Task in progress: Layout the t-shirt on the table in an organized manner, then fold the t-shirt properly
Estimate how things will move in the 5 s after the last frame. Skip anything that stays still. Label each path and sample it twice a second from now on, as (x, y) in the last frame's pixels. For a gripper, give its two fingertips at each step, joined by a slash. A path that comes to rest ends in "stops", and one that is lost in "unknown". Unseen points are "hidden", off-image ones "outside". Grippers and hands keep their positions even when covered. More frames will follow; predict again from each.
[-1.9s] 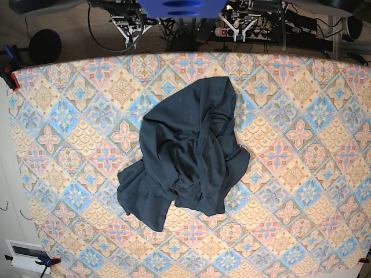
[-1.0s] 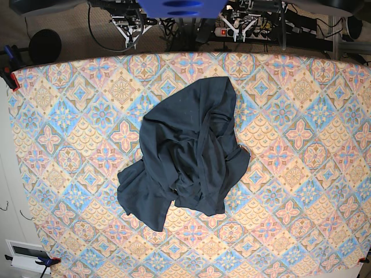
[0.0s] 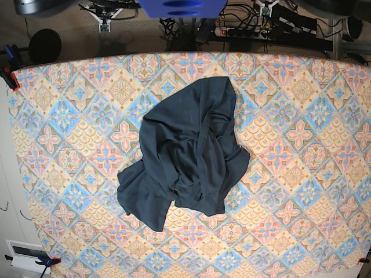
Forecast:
dark blue t-shirt: (185, 155) (185, 155) (185, 155) (185, 155) (185, 155) (185, 155) (190, 156) (221, 154) (260, 143) (286, 131) (286, 131)
robot's left gripper: outside (260, 8)/(260, 8) (258, 39)/(258, 39) (261, 79)/(259, 78) (247, 112)/(227, 108) (221, 117)/(203, 112) (219, 123)/(218, 123) (319, 120)/(319, 120) outside (370, 80)/(370, 81) (357, 75)/(352, 84)
robot's right gripper: (110, 10)/(110, 10) (88, 17)/(88, 17) (65, 50)/(65, 50) (73, 64)/(73, 64) (73, 73)/(73, 73) (73, 76)/(73, 76) (73, 77)/(73, 77) (101, 90)/(101, 90) (118, 106)/(115, 106) (160, 136)/(151, 139) (182, 146)/(174, 150)

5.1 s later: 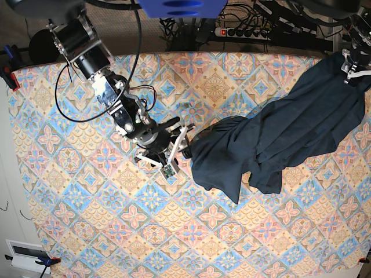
dark blue t-shirt: (286, 131) (287, 131) (286, 133) (285, 133) (285, 133) (285, 133) (285, 133) (285, 133) (285, 133) (285, 133) (268, 146)
robot's left gripper: (353, 73)/(348, 81) (345, 70)/(339, 79) (340, 72)/(334, 80) (338, 80)/(331, 88) (338, 79)/(331, 86) (337, 79)/(330, 87) (337, 79)/(330, 87) (337, 79)/(330, 87) (337, 80)/(330, 88) (332, 82)/(324, 90) (332, 82)/(325, 90)
robot's right gripper: (187, 147)/(176, 153) (206, 156)/(192, 165) (198, 164)/(198, 165) (162, 196)/(161, 196) (209, 165)/(191, 176) (208, 172)/(189, 181) (205, 173)/(204, 173) (207, 179)/(196, 186) (201, 163)/(186, 171) (207, 173)/(206, 174) (165, 209)/(164, 209)

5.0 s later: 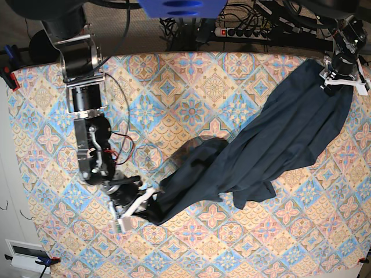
dark blue t-shirt: (268, 146) (203, 164) (203, 164) (203, 164) (204, 165) (201, 170) (197, 178) (194, 173) stops
robot's left gripper: (332, 82)/(325, 90) (327, 98)/(317, 103) (286, 103)/(274, 101) (271, 102)/(259, 99) (266, 96)/(257, 92) (297, 125)/(297, 125) (336, 157)/(336, 157) (334, 141)/(325, 149) (309, 130)/(294, 136) (289, 143)/(273, 148) (278, 145)/(261, 149)
robot's right gripper: (165, 209)/(164, 209) (102, 220)/(102, 220) (106, 214)/(105, 214) (106, 213)/(106, 213) (107, 213)/(106, 213) (106, 215)/(106, 215) (96, 206)/(96, 206) (92, 204)/(92, 204) (94, 198)/(93, 198) stops

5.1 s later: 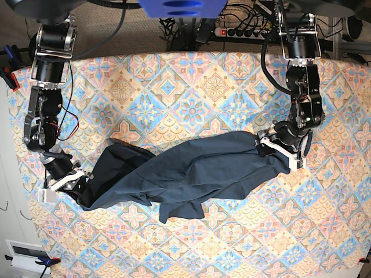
dark blue t-shirt: (194, 173) (196, 175) (203, 182) (208, 174) (213, 156) (217, 148) stops
robot's left gripper: (277, 145)/(260, 149) (269, 167)/(269, 167) (325, 191)/(325, 191) (339, 177)/(338, 177) (315, 106)/(313, 108) (295, 91)/(292, 92) (279, 72)/(275, 72) (279, 75)/(266, 72) (266, 90)/(253, 81) (268, 84)/(256, 76) (273, 90)/(272, 90)
robot's right gripper: (94, 199)/(94, 199) (94, 199)/(93, 199) (94, 202)/(94, 202) (98, 200)/(97, 200) (99, 183)/(98, 183) (97, 183)/(96, 183) stops

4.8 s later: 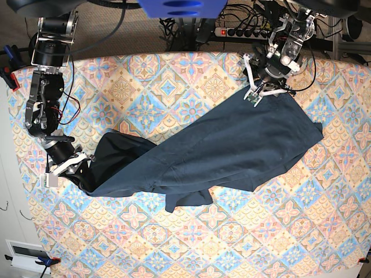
dark blue t-shirt: (216, 149) (215, 146) (213, 143) (212, 141) (212, 141) (212, 141) (212, 141) (206, 149) (187, 181) (192, 224) (206, 248)
robot's left gripper: (267, 84)/(257, 77) (300, 117)/(300, 117) (304, 90)/(304, 90) (306, 90)/(305, 89) (306, 89)/(305, 89) (305, 86)/(305, 86) (305, 86)/(305, 86) (307, 92)/(306, 92) (322, 154)/(322, 154) (332, 233)/(332, 233) outside
robot's right gripper: (96, 184)/(95, 184) (97, 185)/(96, 185) (110, 120)/(107, 120) (91, 146)/(78, 148) (114, 167)/(102, 169) (120, 163)/(107, 166) (128, 164)/(114, 169) (113, 176)/(113, 176) (82, 225)/(81, 225) outside outside

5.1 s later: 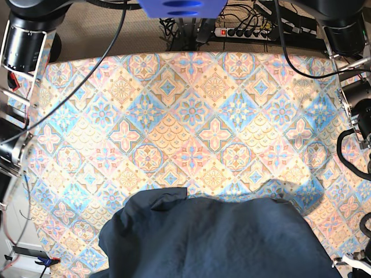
dark blue t-shirt: (209, 252) (185, 249) (291, 171) (309, 153) (307, 152) (302, 149) (300, 148) stops
robot's left gripper: outside outside/(370, 261) outside outside outside outside (366, 110)/(365, 110) (349, 106)/(349, 106) (335, 93)/(334, 93) (329, 91)/(329, 91) (329, 91)/(329, 91)
robot's right gripper: outside outside outside (72, 227)/(71, 227) (161, 148)/(154, 159) (202, 115)/(201, 127) (216, 107)/(216, 119) (245, 109)/(245, 122) (241, 122)/(240, 134) (235, 134)/(233, 145) (239, 127)/(239, 139)

